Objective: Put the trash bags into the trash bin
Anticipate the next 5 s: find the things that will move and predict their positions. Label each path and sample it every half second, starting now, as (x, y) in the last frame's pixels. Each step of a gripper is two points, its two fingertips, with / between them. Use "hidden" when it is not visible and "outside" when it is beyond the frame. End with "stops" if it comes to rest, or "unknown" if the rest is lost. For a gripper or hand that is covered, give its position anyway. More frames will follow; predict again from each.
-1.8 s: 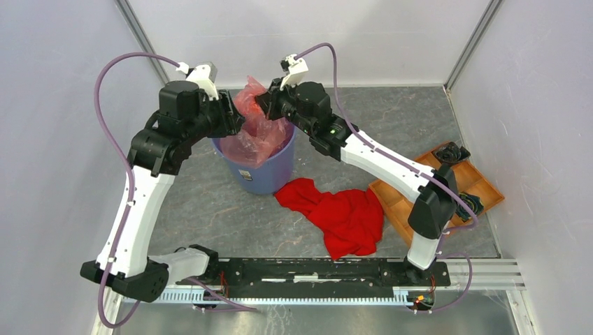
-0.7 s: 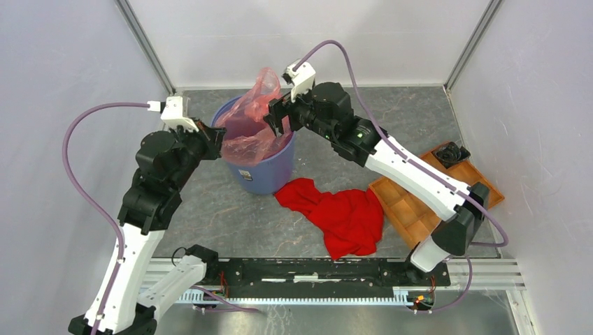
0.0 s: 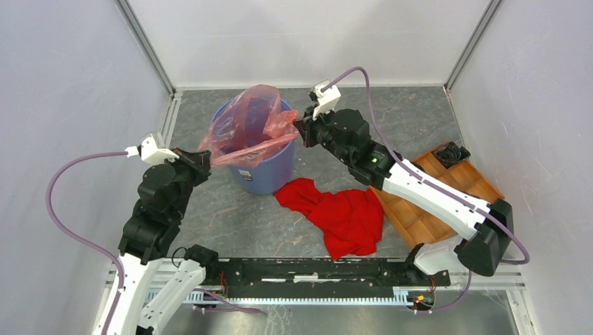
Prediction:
translucent pink trash bag: (250, 127) (254, 125) (257, 129) (259, 139) (260, 140) (260, 145) (260, 149) (260, 151) (260, 151) (262, 148) (261, 141)
robot's left gripper: (208, 150)/(208, 150) (233, 110)/(233, 110) (226, 138)/(226, 138) (226, 151)/(226, 151) (219, 160)/(219, 160) (220, 169)/(220, 168) (224, 173)/(232, 169) (197, 173)/(220, 161) (202, 149)/(228, 137) (206, 156)/(226, 148) (213, 143)/(217, 142)
robot's right gripper: (295, 119)/(295, 119) (282, 90)/(282, 90) (282, 115)/(282, 115) (292, 126)/(294, 125) (300, 133)/(301, 132) (298, 135)/(299, 134) (300, 141)/(312, 134) (314, 154)/(331, 131) (283, 158)/(299, 131) (288, 121)/(288, 121) (286, 93)/(286, 93)

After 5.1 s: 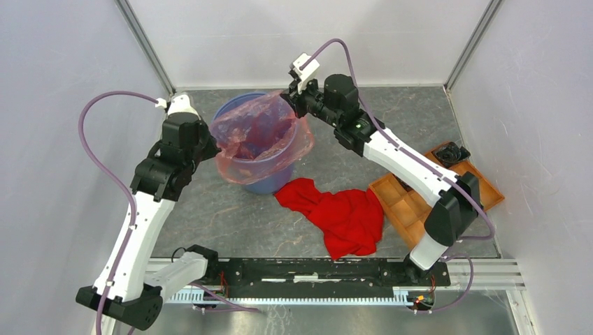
translucent pink trash bag: (260, 139) (253, 132) (252, 127) (255, 128) (256, 132) (257, 134) stops
robot's left gripper: (213, 139)/(214, 139) (202, 122)/(202, 122) (203, 111)/(203, 111) (210, 115)/(210, 115) (211, 129)/(211, 129) (213, 148)/(214, 148) (215, 151)/(217, 149) (215, 152)/(217, 150) (214, 153)/(217, 151) (216, 158)/(218, 156) (213, 159)/(215, 157)
robot's right gripper: (281, 93)/(281, 93) (279, 83)/(279, 83) (276, 83)/(278, 82) (277, 86)/(279, 85) (281, 102)/(287, 99) (290, 92)/(312, 83) (293, 113)/(307, 106) (300, 114)/(304, 112) (306, 117)/(306, 117) (307, 125)/(307, 125) (305, 142)/(305, 142)

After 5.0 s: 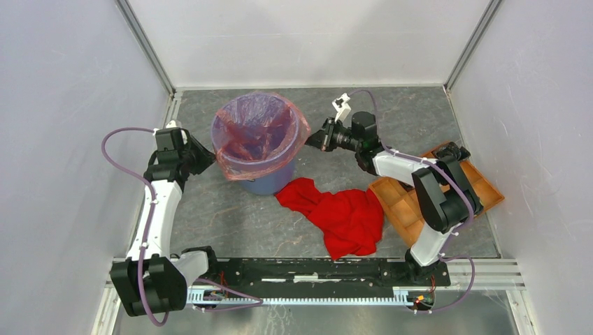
robot's left gripper: (214, 159)/(216, 157) (189, 170)/(204, 157) (187, 133)/(208, 121) (210, 134)/(230, 128) (243, 130)/(262, 127) (253, 136)/(263, 135) (252, 152)/(265, 152) (254, 160)/(263, 159) (255, 167)/(262, 166) (257, 166)/(266, 165) (254, 152)/(270, 150)
robot's right gripper: (304, 141)/(304, 141) (310, 149)/(319, 147) (298, 154)/(306, 152) (290, 155)/(292, 155) (295, 169)/(302, 166) (304, 169)/(318, 160) (310, 176)/(325, 167) (311, 179)/(326, 170) (311, 182)/(325, 172) (311, 184)/(325, 174) (299, 123)/(316, 115)

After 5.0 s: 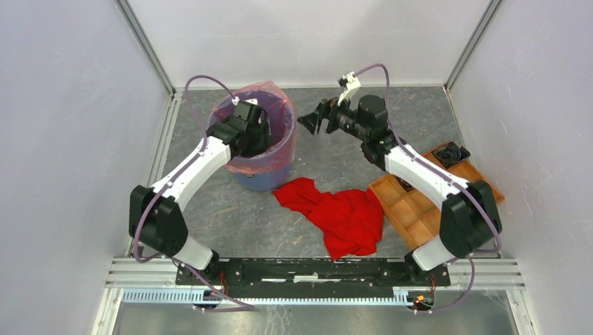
translucent pink trash bag: (253, 128) (257, 130) (263, 128) (266, 127) (265, 127) (266, 128) (265, 130) (261, 130) stops
robot's left gripper: (253, 151)/(270, 149) (216, 142)/(241, 135) (217, 150)/(240, 143) (223, 137)/(241, 134) (219, 138)/(236, 136) (220, 140)/(237, 137) (219, 141)/(241, 138) (197, 153)/(222, 142) (189, 174)/(196, 163) (209, 172)/(216, 153) (209, 160)/(215, 140)
robot's right gripper: (298, 120)/(315, 112) (282, 134)/(296, 129) (272, 156)/(293, 148) (301, 108)/(322, 101) (297, 100)/(306, 102) (299, 102)/(301, 105) (300, 104)/(300, 104) (300, 111)/(300, 112) stops

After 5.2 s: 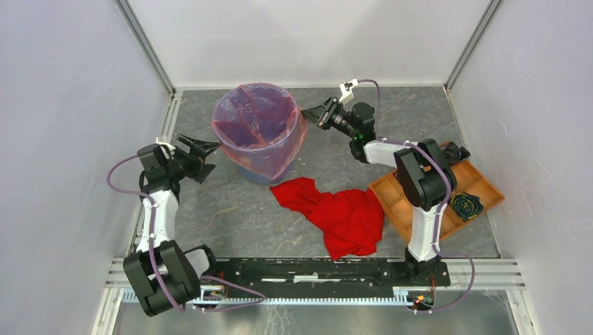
robot's left gripper: (214, 164)/(219, 145) (216, 185)/(223, 165) (188, 165)/(201, 145) (230, 118)/(251, 113) (257, 136)/(271, 135) (262, 152)/(275, 151) (256, 140)/(276, 138) (250, 121)/(275, 119) (198, 139)/(226, 130) (207, 168)/(229, 156) (235, 193)/(250, 181)
robot's right gripper: (300, 113)/(301, 114) (300, 113)/(301, 114) (306, 116)/(314, 118) (302, 122)/(302, 122) (303, 125)/(310, 126) (319, 131)/(333, 130) (327, 132)/(346, 128) (309, 113)/(332, 105) (292, 110)/(316, 101) stops

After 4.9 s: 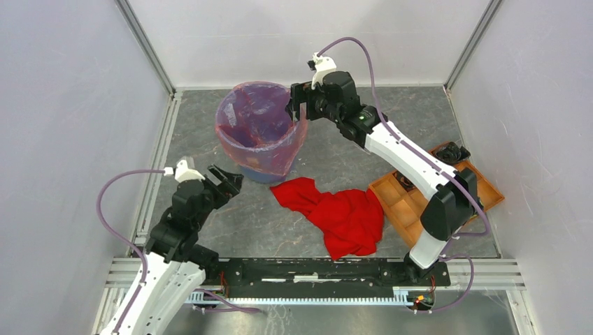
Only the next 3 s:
translucent pink trash bag: (261, 128) (261, 128) (261, 128) (257, 122) (234, 86) (226, 73) (226, 73)
blue trash bin: (260, 132) (260, 132) (260, 132) (255, 127) (234, 94) (227, 81) (227, 81)
robot's left gripper: (224, 187)/(241, 175) (255, 201)/(268, 189) (246, 196)/(260, 184) (228, 178)/(245, 174) (207, 178)/(229, 177) (206, 171)/(228, 170) (214, 139)/(238, 136)
robot's right gripper: (287, 107)/(311, 101) (308, 131)/(332, 121) (300, 197)/(318, 181) (261, 171)/(282, 161) (240, 126)/(262, 124) (282, 148)/(306, 140) (348, 154)/(376, 138)

